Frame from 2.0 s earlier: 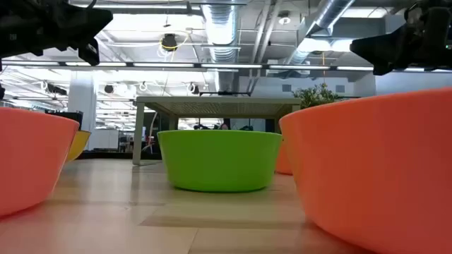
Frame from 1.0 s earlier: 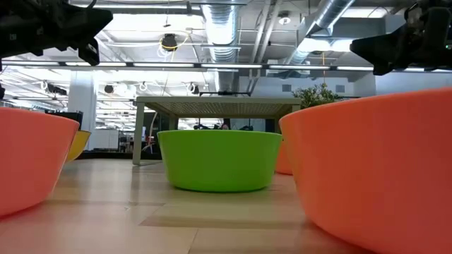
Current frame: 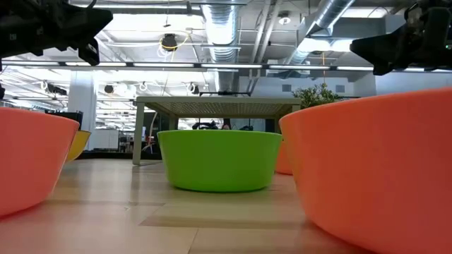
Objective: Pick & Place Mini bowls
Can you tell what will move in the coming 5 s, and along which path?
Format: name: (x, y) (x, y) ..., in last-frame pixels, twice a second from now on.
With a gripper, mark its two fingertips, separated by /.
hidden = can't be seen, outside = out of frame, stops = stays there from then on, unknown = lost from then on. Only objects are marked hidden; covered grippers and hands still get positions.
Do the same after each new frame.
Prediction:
robot's left gripper: (111, 17)/(111, 16) (111, 17)/(111, 16) (111, 17)/(111, 16) (111, 17)/(111, 16) (111, 17)/(111, 16) (111, 17)/(111, 16) (111, 17)/(111, 16) (111, 15)/(111, 15) (111, 11)/(110, 11) (143, 15)/(141, 10) (119, 53)/(114, 42)
robot's right gripper: (351, 45)/(349, 47) (351, 45)/(349, 47) (351, 45)/(349, 47) (351, 45)/(349, 47) (351, 45)/(349, 47) (351, 45)/(349, 47) (351, 45)/(349, 47) (351, 45)/(349, 46) (357, 23)/(354, 27) (349, 5)/(345, 12) (309, 14)/(304, 24)

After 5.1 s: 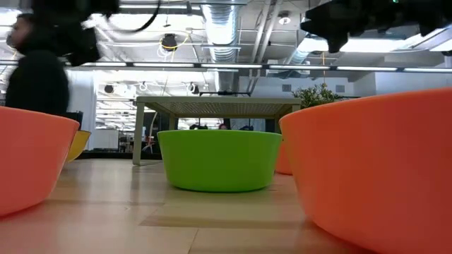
yellow bowl: (56, 147) (56, 147) (56, 147) (90, 66) (151, 35) (181, 62) (169, 83) (173, 85) (178, 87) stops
robot's left gripper: (87, 69)/(81, 56) (44, 123)/(43, 117) (38, 151)/(35, 151) (86, 54)/(85, 54) (146, 13)/(145, 12) (176, 68)/(176, 68) (165, 86)/(165, 86) (168, 86)/(166, 86) (176, 79)/(173, 80) (166, 26)/(159, 20) (137, 56)/(124, 50)
robot's right gripper: (304, 14)/(299, 24) (285, 18)/(280, 24) (270, 24)/(268, 30) (271, 22)/(269, 28) (275, 12)/(271, 19) (275, 10)/(272, 18) (275, 11)/(272, 19) (275, 11)/(272, 19) (279, 13)/(274, 21) (274, 22)/(265, 34) (285, 80)/(267, 89)

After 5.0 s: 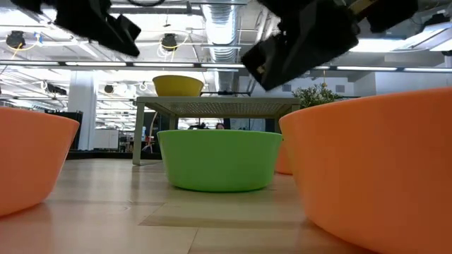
green bowl: (220, 160) (234, 150) (235, 144) (234, 139) (231, 47) (232, 68) (230, 83) (231, 86) (230, 89) stops
robot's left gripper: (137, 56)/(124, 50) (143, 63)/(131, 58) (145, 59)/(133, 54) (146, 58)/(134, 53) (147, 56)/(135, 51) (148, 55)/(136, 50) (148, 54)/(137, 48) (149, 52)/(138, 47) stops
robot's right gripper: (285, 80)/(267, 89) (295, 143)/(276, 146) (281, 152)/(276, 152) (263, 118)/(262, 118) (245, 39)/(245, 39) (236, 65)/(236, 65) (232, 78)/(232, 78) (235, 80)/(234, 80) (231, 90)/(230, 90) (232, 92)/(231, 92) (225, 70)/(223, 69)

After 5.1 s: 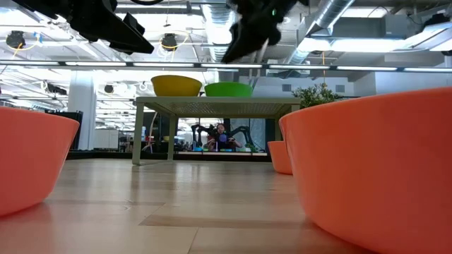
orange bowl: (302, 158) (302, 158) (302, 158) (302, 158) (301, 158) (302, 157) (292, 132) (284, 108) (283, 94) (281, 85) (276, 87)
robot's left gripper: (151, 50)/(140, 44) (151, 50)/(140, 43) (151, 49)/(141, 42) (152, 48)/(141, 41) (154, 45)/(143, 38) stops
robot's right gripper: (224, 60)/(222, 59) (253, 9)/(249, 13) (317, 54)/(309, 56) (318, 88)/(313, 89) (329, 143)/(323, 143) (324, 149)/(319, 148) (318, 130)/(318, 131) (291, 59)/(291, 59) (290, 67)/(290, 67) (287, 80)/(287, 80) (280, 81)/(280, 81)

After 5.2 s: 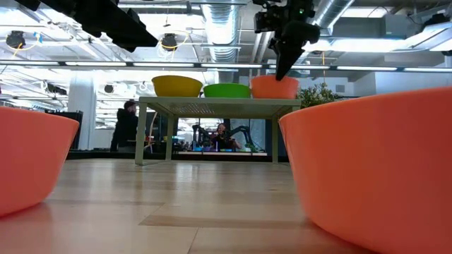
robot's left gripper: (155, 43)/(145, 35) (156, 41)/(145, 34) (156, 41)/(146, 33) (157, 40)/(146, 32) (157, 39)/(146, 32) (157, 39)/(147, 31) (160, 32)/(151, 22) (163, 26)/(154, 16) (172, 9)/outside (174, 12)/(167, 2) (174, 11)/(167, 2)
robot's right gripper: (277, 80)/(277, 80) (277, 81)/(277, 81) (274, 91)/(274, 91) (275, 92)/(274, 92) (274, 90)/(273, 90) (272, 55)/(272, 56) (296, 35)/(295, 37) (335, 44)/(332, 48) (375, 114)/(373, 116) (376, 141)/(374, 141) (373, 148)/(372, 147)

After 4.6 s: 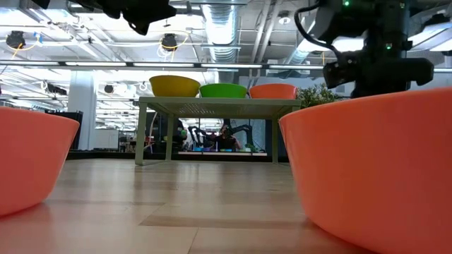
yellow bowl: hidden hidden hidden (284, 99) (258, 108) (246, 101) (237, 97) (194, 54) (161, 24) (170, 47) (178, 70)
robot's left gripper: (174, 11)/(167, 2) (174, 11)/(167, 1) (172, 8)/outside (206, 40)/(198, 36) (224, 72)/(215, 70) (226, 81)/(219, 80) (222, 80)/(222, 80) (187, 43)/(187, 43) (148, 3)/(148, 3) (167, 34)/(167, 34) (175, 63)/(175, 64)
robot's right gripper: (375, 142)/(373, 142) (377, 152)/(375, 151) (364, 121)/(364, 121) (301, 71)/(301, 71) (278, 88)/(278, 88) (266, 79)/(266, 80) (254, 70)/(250, 73) (279, 42)/(269, 49) (281, 68)/(273, 74) (276, 71)/(268, 77) (276, 72)/(268, 78)

